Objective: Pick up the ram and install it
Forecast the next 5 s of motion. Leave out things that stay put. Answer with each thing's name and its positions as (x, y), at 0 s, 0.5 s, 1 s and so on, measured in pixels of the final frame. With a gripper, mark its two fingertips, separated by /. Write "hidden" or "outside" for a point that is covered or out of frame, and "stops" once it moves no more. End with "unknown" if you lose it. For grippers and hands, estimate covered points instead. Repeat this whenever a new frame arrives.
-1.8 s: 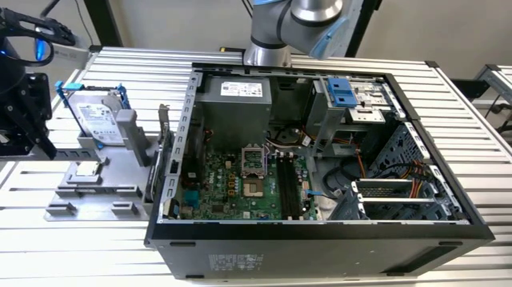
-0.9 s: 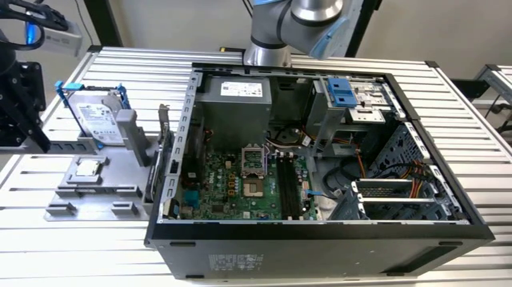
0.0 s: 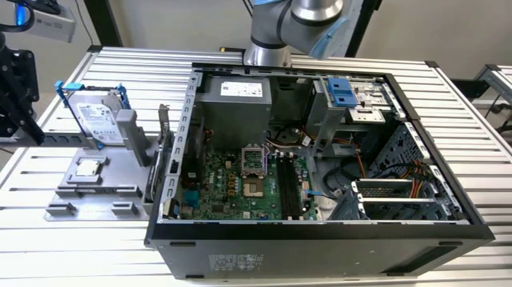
RAM stick: (34, 140) (31, 137) (28, 134) (25, 131) (27, 131) (32, 131) (41, 131) (52, 131) (63, 131) (73, 131) (84, 131)
gripper: (36, 140)/(36, 140) (32, 136)/(32, 136) (29, 132)/(29, 132) (28, 130)/(28, 130) (28, 130)/(28, 130) (34, 130)/(34, 130) (43, 130)/(43, 130) (55, 131)/(55, 131) (66, 131)/(66, 131) (77, 131)/(77, 131) (88, 131)/(88, 131)

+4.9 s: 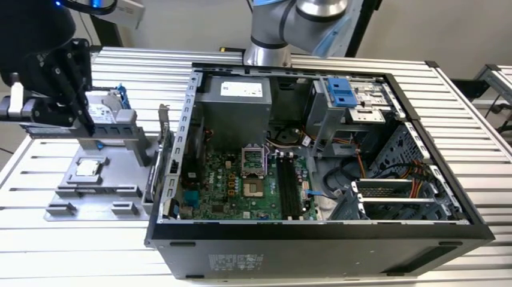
RAM stick: (82, 131) (93, 131) (104, 132) (114, 132) (125, 132) (136, 132) (147, 132) (158, 132) (170, 132) (181, 132) (192, 132)
gripper: (86, 131)/(86, 131) (97, 131)/(97, 131) (108, 131)/(108, 131) (119, 132)/(119, 132) (130, 132)/(130, 132) (141, 132)/(141, 132) (152, 132)/(152, 132) (163, 132)/(163, 132) (174, 132)/(174, 132) (185, 133)/(185, 133) (196, 133)/(196, 133)

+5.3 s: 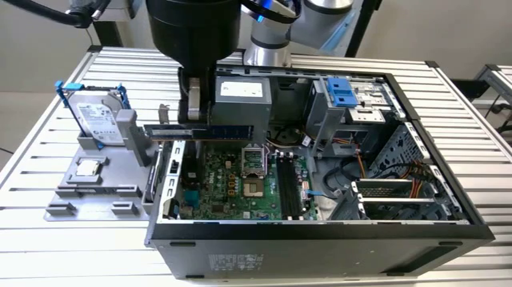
RAM stick: (198, 132) (209, 132) (220, 132) (230, 132) (240, 132) (249, 132) (259, 132) (272, 132) (283, 132) (288, 132) (294, 131)
gripper: (203, 133)/(203, 133) (214, 133)/(214, 133) (225, 133)/(225, 133) (234, 133)/(234, 133) (242, 133)/(242, 133) (253, 134)/(253, 134) (263, 134)/(263, 134) (274, 134)/(274, 134) (284, 134)/(284, 134) (291, 133)/(291, 133) (296, 131)/(296, 131)

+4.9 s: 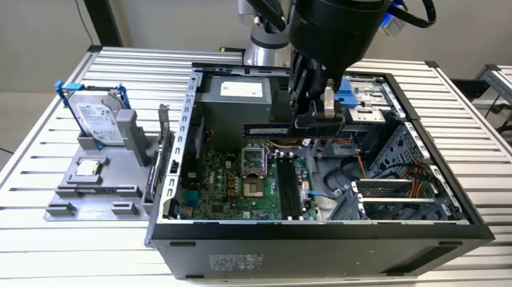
RAM stick: (292, 132) (300, 131) (306, 130) (310, 130) (313, 129) (323, 128) (326, 128) (328, 127) (326, 119) (324, 112) (323, 108)
gripper: (295, 132)/(295, 132) (302, 131)/(302, 131) (310, 131)/(310, 131) (312, 131)/(312, 131) (314, 131)/(314, 131) (322, 131)/(322, 131) (330, 131)/(330, 131) (330, 131)/(330, 131) (327, 122)/(327, 122) (324, 113)/(324, 113) (322, 107)/(322, 107)

